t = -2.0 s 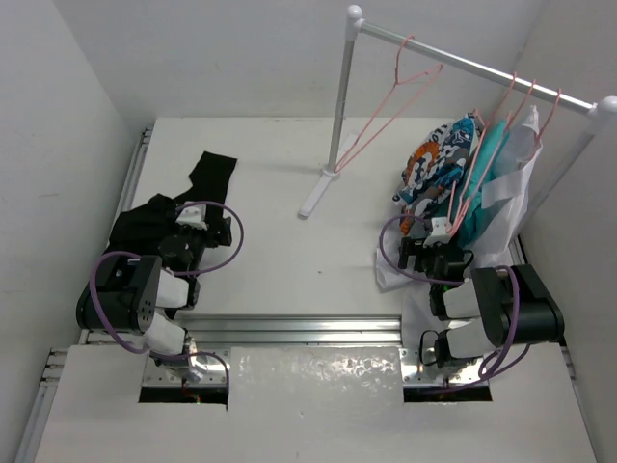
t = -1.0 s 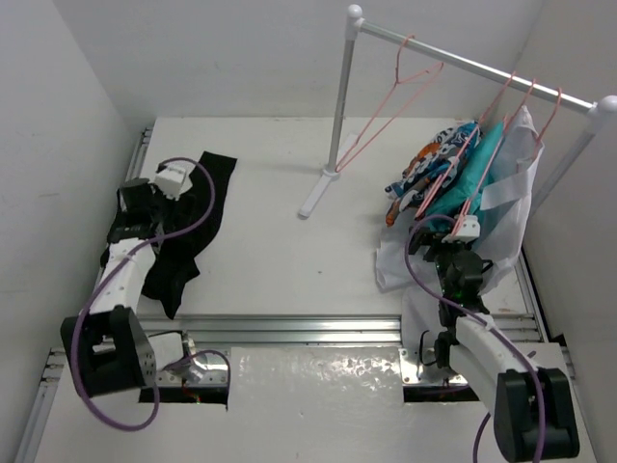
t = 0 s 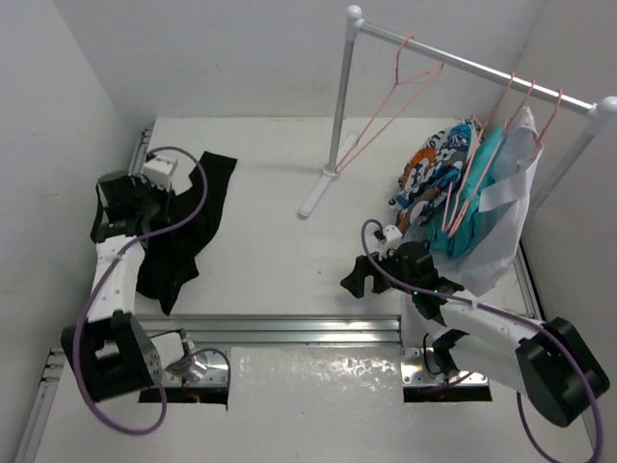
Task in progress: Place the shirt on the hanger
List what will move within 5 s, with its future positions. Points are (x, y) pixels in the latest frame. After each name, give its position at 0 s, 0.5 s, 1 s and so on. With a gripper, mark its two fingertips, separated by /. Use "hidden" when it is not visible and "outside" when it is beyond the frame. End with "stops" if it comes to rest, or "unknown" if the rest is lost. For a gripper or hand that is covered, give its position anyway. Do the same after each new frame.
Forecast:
black shirt: (171, 230) (194, 201) (220, 219) (229, 241) (240, 241) (241, 247) stops
robot's left gripper: (168, 201)/(168, 201) (155, 107)/(155, 107) (161, 133)/(161, 133) (186, 162)/(186, 162) (291, 206)/(306, 232) (167, 158)/(201, 169) (187, 231)/(204, 233) (213, 234)/(223, 237) (215, 234)/(215, 234) (268, 200)/(268, 200) (291, 249)/(297, 273)
robot's right gripper: (341, 282)/(364, 271) (282, 288)/(298, 260) (270, 282)/(284, 252) (242, 265)/(257, 235) (284, 252)/(309, 227) (276, 266)/(299, 240) (279, 272)/(299, 246) (281, 272)/(302, 246) (283, 271)/(304, 244) (290, 266)/(314, 240) (313, 251)/(342, 232)

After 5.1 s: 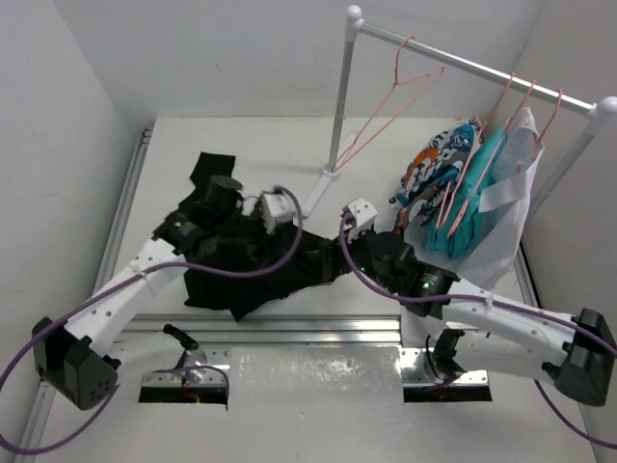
robot's left gripper: (279, 233)/(289, 257) (206, 192)/(226, 203) (204, 195)/(224, 205) (160, 182)/(182, 186) (197, 189)/(216, 201) (237, 218)/(252, 238) (235, 224)/(252, 240) (243, 236)/(250, 242) (239, 236)/(239, 236) (215, 219)/(215, 219) (213, 218)/(213, 218)
robot's right gripper: (309, 253)/(338, 234) (272, 229)/(300, 217) (276, 246)/(277, 246) (218, 199)/(218, 199) (296, 258)/(296, 258) (288, 217)/(288, 217) (285, 221)/(285, 221) (279, 219)/(279, 219) (271, 231)/(291, 210) (274, 212)/(298, 185) (333, 118)/(370, 111)

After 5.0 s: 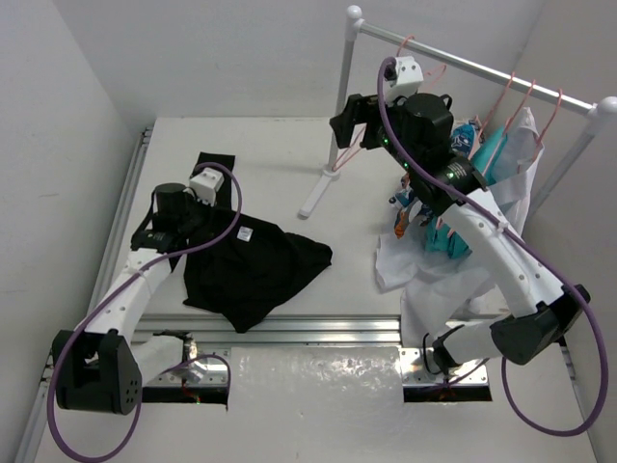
pink wire hanger: (393, 104) (393, 104) (394, 104) (381, 102) (377, 108) (379, 132) (348, 190) (307, 223) (288, 237) (290, 228) (286, 224)
robot's left gripper: (213, 218)/(213, 218) (212, 216)/(212, 216) (212, 216)/(212, 216) (213, 216)/(213, 216) (213, 216)/(213, 216) (214, 216)/(214, 216) (214, 190)/(214, 190) stops
robot's right gripper: (335, 117)/(371, 112) (366, 108)/(387, 110) (370, 104)/(378, 105) (376, 108)/(376, 108) (377, 107)/(377, 107) (382, 140)/(382, 140) (351, 199)/(351, 199) (312, 235)/(312, 235) (299, 242)/(299, 242) (301, 229)/(301, 229) (296, 228)/(296, 228)

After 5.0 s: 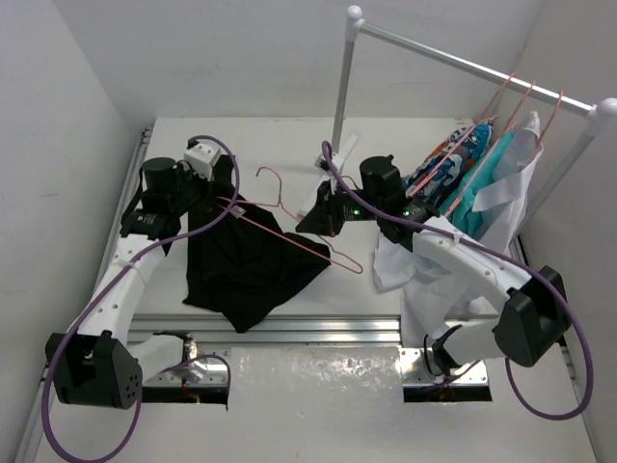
pink wire hanger: (286, 224) (277, 216) (268, 196) (270, 215) (267, 223) (266, 222) (265, 222) (265, 228) (266, 236) stops
robot's left gripper: (215, 188)/(215, 188) (230, 194)/(230, 194) (241, 197)/(241, 197) (236, 192)/(251, 208) (164, 185)/(186, 197) (204, 223)/(218, 243) (223, 222)/(229, 232) (241, 228)/(242, 231) (241, 231)/(244, 239) (244, 235)/(246, 245) (241, 242)/(241, 242)
robot's right gripper: (296, 228)/(296, 228) (285, 219)/(285, 219) (275, 192)/(275, 192) (274, 208)/(274, 208) (274, 217)/(274, 217) (273, 216)/(273, 216) (272, 216)/(272, 216) (270, 218)/(270, 218) (273, 228)/(273, 228) (274, 231)/(274, 231) (278, 251)/(278, 220)

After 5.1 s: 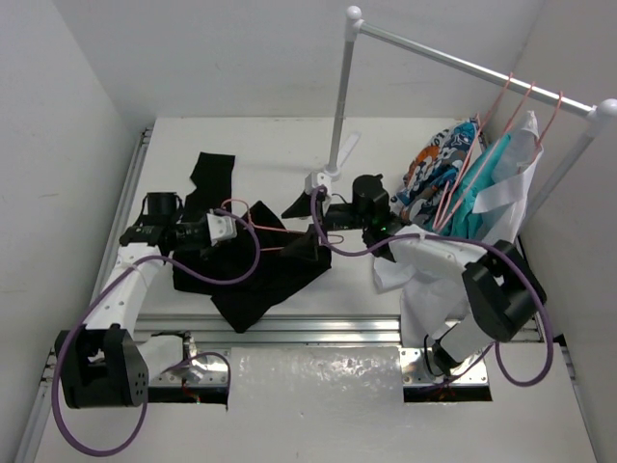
black shirt: (239, 253) (239, 253) (239, 252) (239, 248) (239, 241) (238, 239) (237, 239) (236, 244) stops
pink wire hanger: (263, 239) (261, 243) (258, 237) (251, 222) (239, 208) (232, 199) (229, 193) (236, 208) (239, 220) (240, 219) (239, 213)
robot's left gripper: (240, 242)/(240, 242) (236, 249)/(236, 249) (234, 241)/(234, 241) (223, 224)/(223, 224) (205, 200)/(205, 200) (190, 191)/(190, 191) (179, 172)/(179, 172) (199, 196)/(199, 196) (205, 209)/(205, 209) (208, 207)/(208, 207) (220, 207)/(221, 209)
robot's right gripper: (281, 249)/(281, 217) (273, 184)/(278, 178) (267, 222)/(279, 218) (299, 214)/(299, 214) (307, 186)/(307, 186) (306, 181)/(306, 181) (305, 180)/(305, 180) (312, 212)/(326, 199) (291, 216)/(298, 196) (275, 227)/(276, 224) (270, 211)/(270, 211)

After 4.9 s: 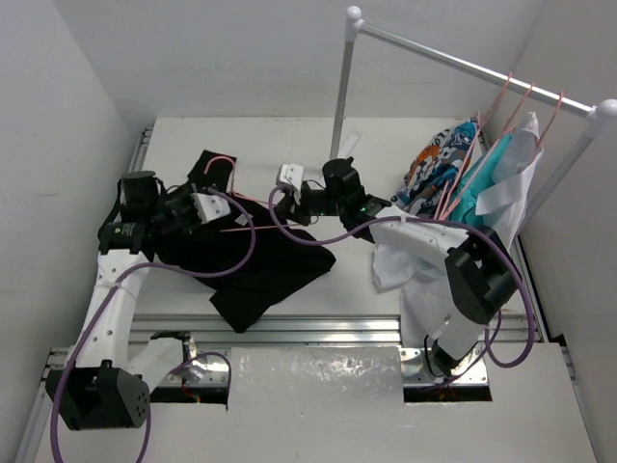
pink wire hanger: (240, 212) (233, 218) (226, 211) (216, 194) (217, 194) (218, 198) (214, 195) (225, 217) (238, 234) (241, 238) (241, 238)
robot's left gripper: (218, 207)/(218, 208) (227, 211)/(227, 211) (219, 200)/(219, 200) (208, 189)/(208, 189) (209, 183)/(209, 183) (209, 204)/(209, 204) (191, 185)/(191, 185) (222, 214)/(222, 214) (231, 225)/(231, 225) (235, 233)/(235, 233) (234, 230)/(234, 230)
robot's right gripper: (271, 212)/(271, 212) (262, 218)/(262, 218) (277, 214)/(294, 186) (277, 211)/(295, 200) (273, 210)/(273, 210) (300, 177)/(300, 177) (285, 186)/(285, 186) (247, 224)/(248, 221) (281, 262)/(282, 246) (252, 237)/(254, 227) (251, 235)/(251, 235)

